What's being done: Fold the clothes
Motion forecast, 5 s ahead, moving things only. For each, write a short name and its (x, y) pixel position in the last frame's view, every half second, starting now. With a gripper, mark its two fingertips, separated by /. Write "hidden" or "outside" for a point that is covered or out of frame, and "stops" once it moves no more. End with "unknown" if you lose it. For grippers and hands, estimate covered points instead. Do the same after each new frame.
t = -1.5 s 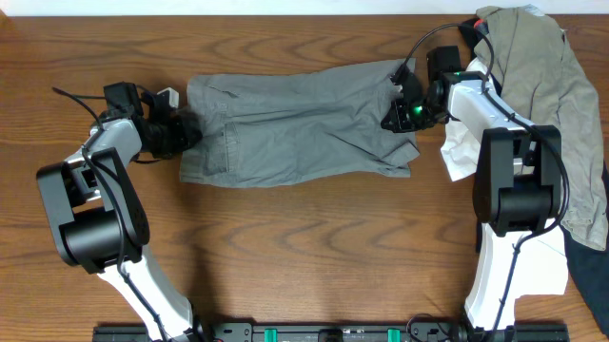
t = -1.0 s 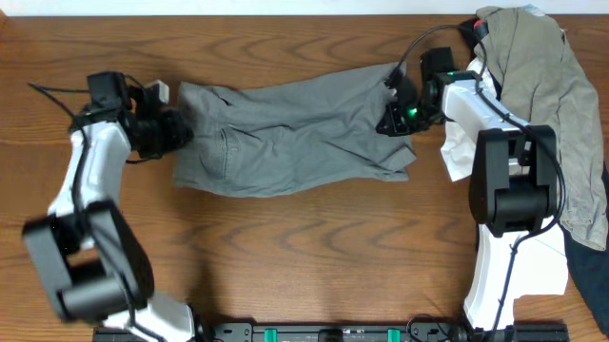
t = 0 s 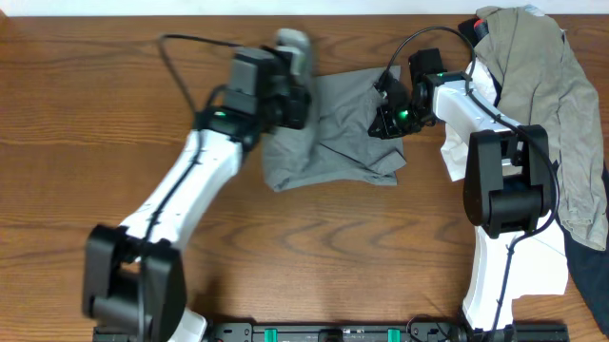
grey shorts: (326, 123) (334, 124) (341, 124) (344, 125) (343, 125) (343, 125) (343, 126) (344, 126) (344, 126) (344, 126) (311, 113)
robot's left gripper: (316, 97)/(317, 97) (352, 100)/(353, 100) (366, 104)/(367, 104) (353, 104)/(390, 108) (293, 86)/(332, 85) (244, 101)/(282, 94) (244, 102)/(283, 96) (244, 101)/(283, 98) (275, 101)/(315, 109) (363, 125)/(397, 146) (320, 119)/(353, 140)
robot's right gripper: (370, 133)/(370, 133) (370, 133)/(370, 133) (370, 133)/(370, 133) (370, 133)/(370, 133) (383, 120)/(390, 121) (378, 105)/(400, 102) (386, 146)/(396, 145) (388, 142)/(397, 142) (400, 120)/(400, 120) (456, 103)/(456, 103) (453, 103)/(453, 103)

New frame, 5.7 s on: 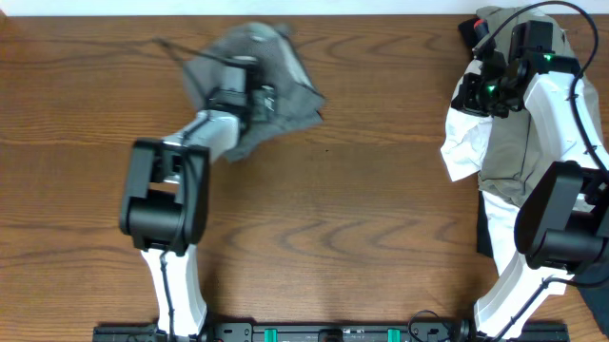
grey shorts: (252, 88) (176, 82) (162, 81) (156, 81) (156, 78) (156, 73) (156, 71) (153, 74) stops
robot's left gripper: (226, 98)/(262, 96) (154, 105)/(168, 71) (130, 77)/(159, 50) (174, 86)/(188, 89) (185, 110)/(195, 113) (198, 89)/(208, 86) (191, 87)/(217, 76) (153, 61)/(197, 49) (124, 48)/(180, 47) stops
robot's right gripper: (452, 103)/(452, 103) (436, 106)/(437, 106) (430, 106)/(432, 106) (427, 105)/(429, 106) (425, 105)/(427, 106) (423, 105)/(425, 106) (423, 105)/(426, 105) (413, 78)/(446, 80) (413, 65)/(456, 56) (463, 48)/(534, 17) (475, 59)/(551, 30)

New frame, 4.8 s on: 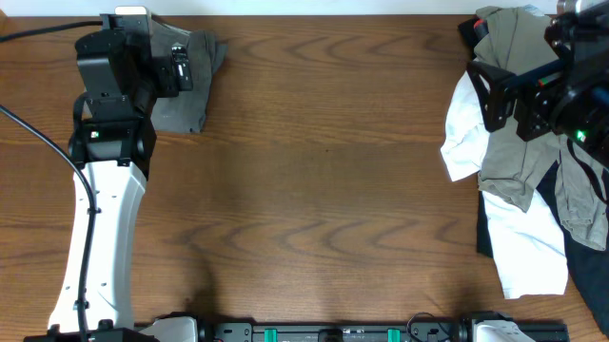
robot's left gripper: (122, 48)/(179, 48) (121, 48)/(178, 48) (121, 48)/(178, 48) (121, 48)/(178, 48) (121, 48)/(178, 48) (121, 48)/(178, 48) (121, 48)/(178, 48) (133, 99)/(188, 99) (166, 174)/(216, 177) (172, 193)/(222, 198) (171, 189)/(222, 195)
robot's right gripper: (469, 65)/(541, 35) (474, 69)/(551, 44) (438, 162)/(496, 145) (434, 189)/(488, 178) (432, 195)/(485, 185) stops

